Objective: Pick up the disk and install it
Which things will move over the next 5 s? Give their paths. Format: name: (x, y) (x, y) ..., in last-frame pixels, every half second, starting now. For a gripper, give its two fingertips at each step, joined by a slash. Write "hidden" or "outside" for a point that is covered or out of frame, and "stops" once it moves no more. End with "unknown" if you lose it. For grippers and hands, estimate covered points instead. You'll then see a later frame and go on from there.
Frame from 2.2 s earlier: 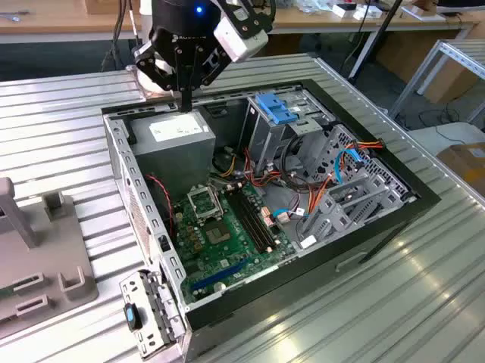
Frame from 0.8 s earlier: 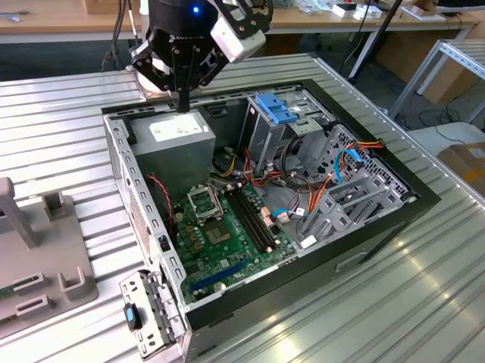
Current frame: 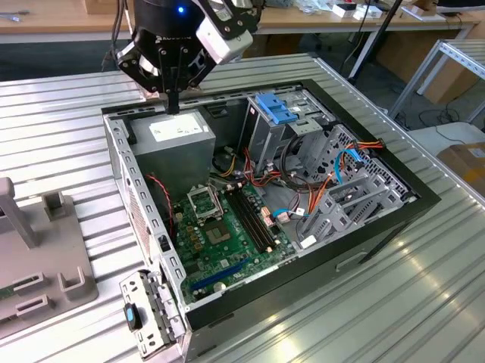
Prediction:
black robot gripper: (170, 113)/(176, 113) (164, 114)/(170, 113) (159, 115)/(165, 115) (154, 116)/(160, 115) (149, 116)/(155, 116) (141, 118)/(147, 117) (133, 119)/(139, 119) (125, 121)/(131, 120) (119, 122)/(125, 121) (113, 123)/(119, 122) (107, 124)/(113, 123)

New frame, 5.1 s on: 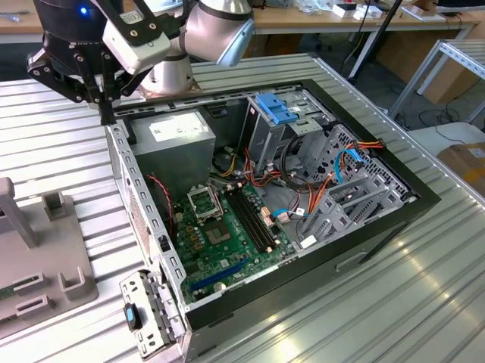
black robot gripper: (105, 124)/(112, 123) (102, 125)/(109, 123) (91, 126)/(98, 125) (86, 127)/(93, 126) (85, 128)/(92, 126) (80, 128)/(87, 128) (76, 129)/(83, 128) (71, 130)/(79, 129) (65, 131)/(73, 130) (60, 132)/(69, 131) (57, 133)/(65, 132)

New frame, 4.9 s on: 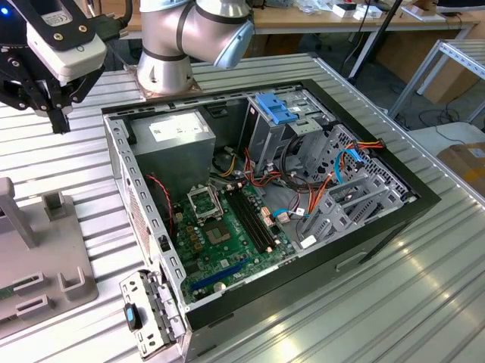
black robot gripper: (58, 132)/(66, 132) (54, 133)/(62, 132) (49, 134)/(58, 133) (43, 135)/(52, 134) (37, 136)/(46, 135) (30, 137)/(40, 136) (25, 138)/(35, 137) (21, 139)/(30, 137) (18, 139)/(28, 138) (15, 140)/(25, 138) (12, 140)/(22, 139)

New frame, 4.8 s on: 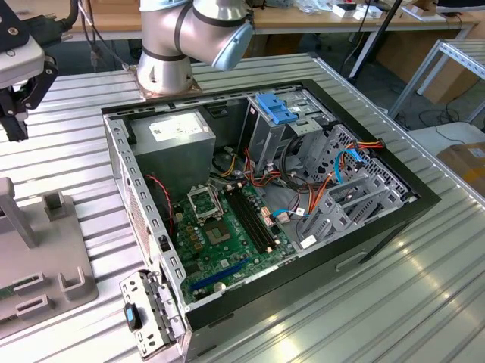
black robot gripper: (14, 140)/(23, 138) (9, 141)/(19, 139) (5, 142)/(13, 141) (1, 144)/(4, 143) (0, 145)/(0, 144) outside outside outside outside outside outside

